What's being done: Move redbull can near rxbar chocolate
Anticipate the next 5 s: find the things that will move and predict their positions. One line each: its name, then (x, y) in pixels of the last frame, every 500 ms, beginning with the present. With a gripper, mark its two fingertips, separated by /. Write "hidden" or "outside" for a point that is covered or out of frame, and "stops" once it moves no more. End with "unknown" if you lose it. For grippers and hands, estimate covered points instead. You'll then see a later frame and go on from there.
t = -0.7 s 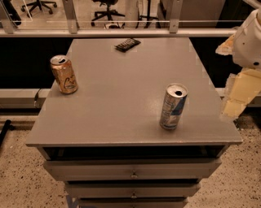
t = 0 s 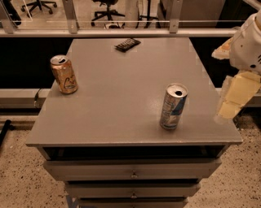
blue and silver Red Bull can: (173, 107) (173, 107) (173, 107) (173, 107) (173, 107) (173, 107) (173, 107) (174, 107) (179, 97) (184, 87) (183, 80)
robot gripper with yellow fingers: (219, 120)/(212, 55) (198, 120)/(196, 63) (177, 120)/(179, 70) (170, 125)/(174, 75) (170, 126)/(177, 78) (169, 125)/(176, 81) (163, 118)/(170, 87) (160, 111)/(165, 92) (166, 98)/(170, 84) (171, 87)/(175, 75) (170, 81)/(174, 69)

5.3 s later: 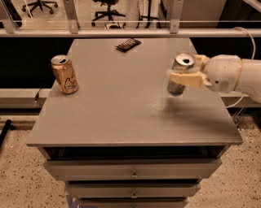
blue and silver Red Bull can: (181, 74) (175, 48) (166, 32) (156, 32) (148, 34) (144, 33) (140, 34) (139, 34) stops
robot gripper with yellow fingers: (168, 74)/(173, 63) (164, 47)/(169, 37) (156, 30)/(160, 22) (147, 29)/(151, 21) (138, 31)/(143, 23) (134, 30)/(139, 23) (130, 31)/(135, 24) (129, 32)/(135, 24) (124, 35)/(134, 24) (124, 39)/(138, 22) (134, 39)/(148, 17)

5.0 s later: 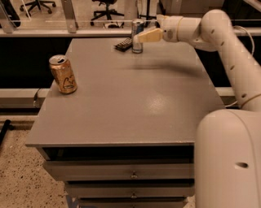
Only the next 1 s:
robot gripper with yellow fingers: (134, 39)/(148, 17) (154, 36)/(169, 8) (179, 42)/(196, 1)

